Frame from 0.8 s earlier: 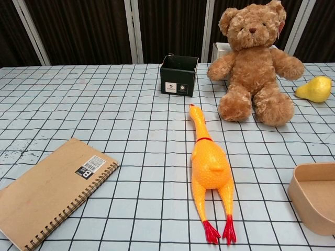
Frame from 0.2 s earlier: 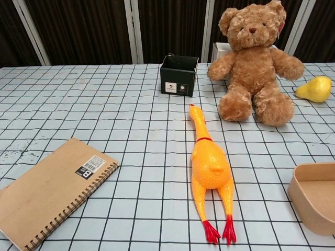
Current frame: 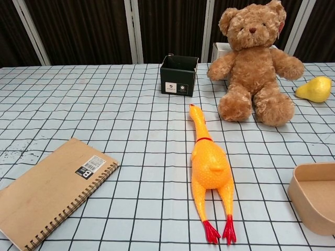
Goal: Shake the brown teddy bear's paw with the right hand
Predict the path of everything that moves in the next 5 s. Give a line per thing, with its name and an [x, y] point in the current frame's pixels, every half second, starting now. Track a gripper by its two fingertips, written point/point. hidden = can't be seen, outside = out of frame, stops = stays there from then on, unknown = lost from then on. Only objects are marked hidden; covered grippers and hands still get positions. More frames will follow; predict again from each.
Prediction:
black gripper with orange tips: outside outside [330, 79]/[332, 66] [312, 71]/[313, 60] [293, 69]/[295, 57] [283, 70]/[286, 58] [284, 69]/[288, 60] stops

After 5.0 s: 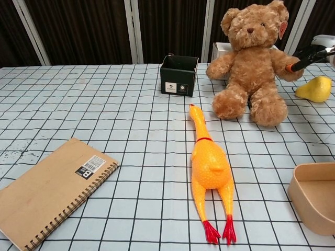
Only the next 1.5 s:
black gripper with orange tips: [286, 68]/[289, 59] [285, 72]/[288, 61] [285, 77]/[290, 49] outside

